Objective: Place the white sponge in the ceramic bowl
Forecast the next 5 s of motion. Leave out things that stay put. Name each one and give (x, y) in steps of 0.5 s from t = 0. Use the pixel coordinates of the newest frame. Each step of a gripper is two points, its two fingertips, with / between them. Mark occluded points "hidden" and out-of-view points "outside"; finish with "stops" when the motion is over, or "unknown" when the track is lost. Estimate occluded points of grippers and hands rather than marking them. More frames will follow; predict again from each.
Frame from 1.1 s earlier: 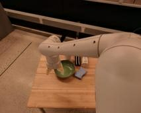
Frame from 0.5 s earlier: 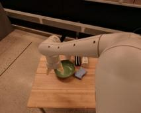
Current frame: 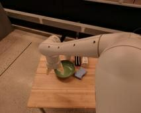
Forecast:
robot's right gripper: (49, 75)/(63, 74) (49, 75)/(63, 74) (49, 75)/(63, 73) (57, 63)/(69, 60) (59, 61)/(71, 58) (70, 71)/(82, 67) (76, 71)/(88, 72) (77, 62)/(88, 64) (81, 63)/(92, 65) (82, 65)/(93, 68) (78, 65)/(88, 69)

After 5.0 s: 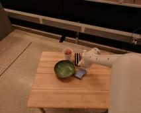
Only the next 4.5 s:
pale blue sponge: (81, 73) (80, 73) (80, 73) (81, 72) (80, 65) (75, 63) (71, 66) (66, 68) (67, 68) (67, 69)
robot's right gripper: (78, 65)/(88, 69) (75, 68)/(85, 72) (78, 70)/(84, 72) (83, 71)/(83, 71) (84, 62)/(85, 63) (74, 59)/(74, 59) (69, 64)/(69, 65) (66, 64)/(72, 65) (63, 63)/(75, 65) (63, 63)/(75, 65)

